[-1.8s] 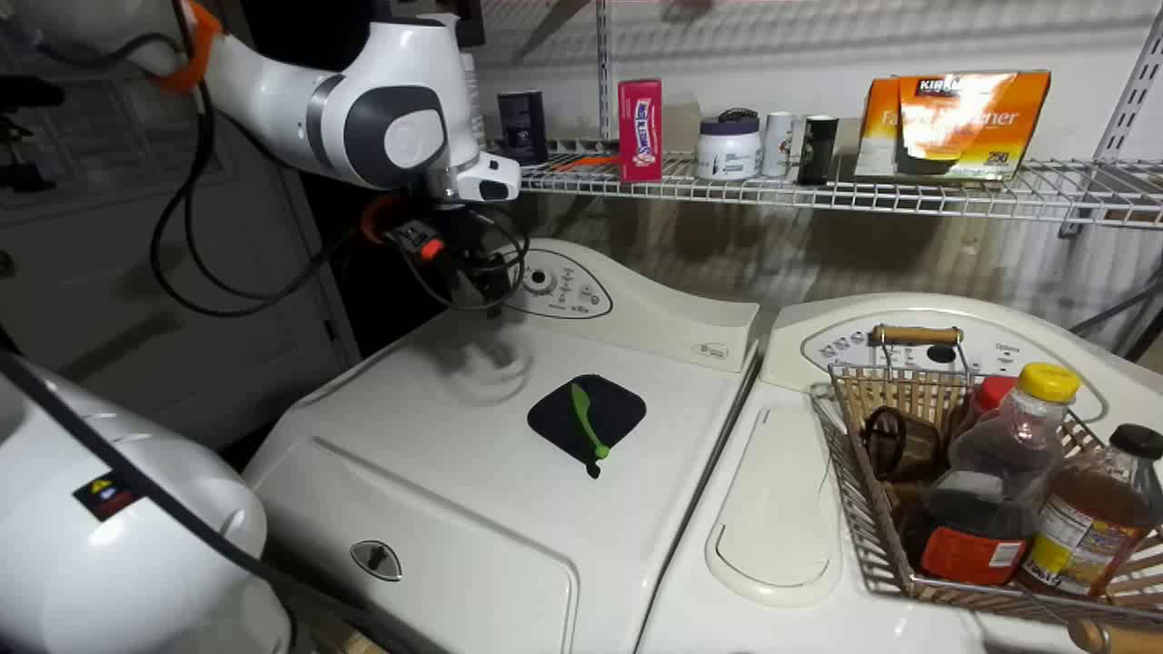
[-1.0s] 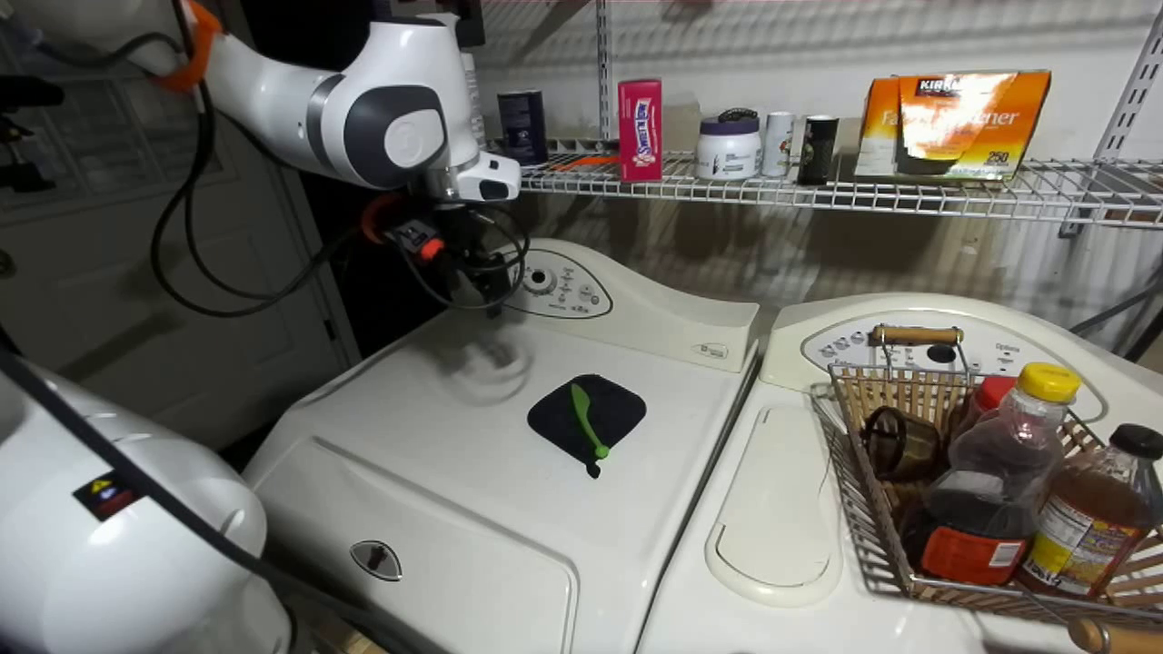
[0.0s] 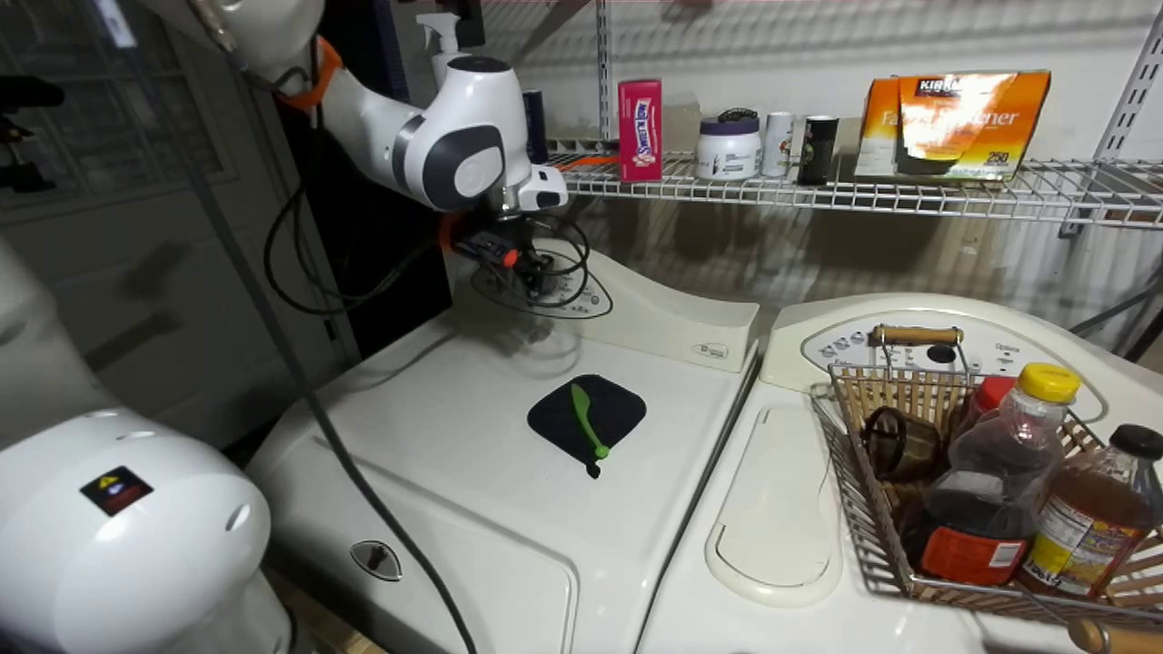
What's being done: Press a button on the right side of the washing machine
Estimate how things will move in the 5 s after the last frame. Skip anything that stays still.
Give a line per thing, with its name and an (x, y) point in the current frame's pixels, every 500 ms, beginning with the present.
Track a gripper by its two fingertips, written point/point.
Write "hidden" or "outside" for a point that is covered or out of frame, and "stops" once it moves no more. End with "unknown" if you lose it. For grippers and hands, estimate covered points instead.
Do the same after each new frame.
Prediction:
gripper: (535, 302)/(508, 290) (549, 296)/(544, 294) (561, 292)/(561, 292) (571, 309)/(571, 308) (577, 315)/(577, 315) stops

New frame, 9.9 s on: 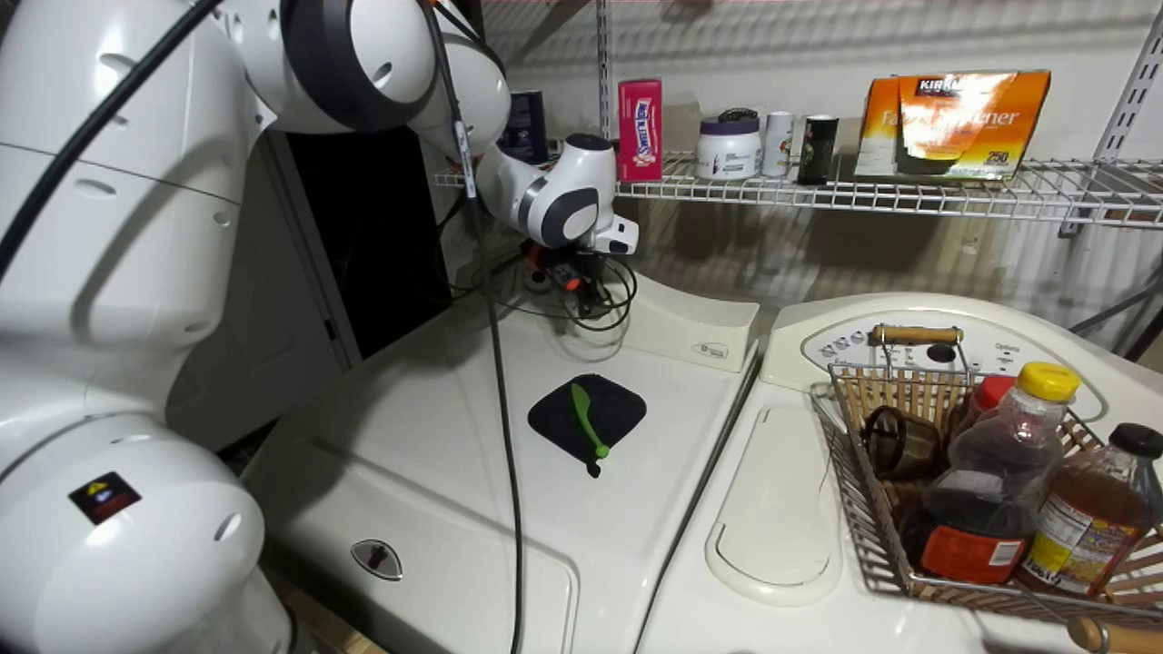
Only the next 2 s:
gripper: (588, 314)/(587, 314) (588, 313)/(587, 313) (576, 323)/(572, 320) (551, 325)/(526, 315) (534, 256)/(492, 249)

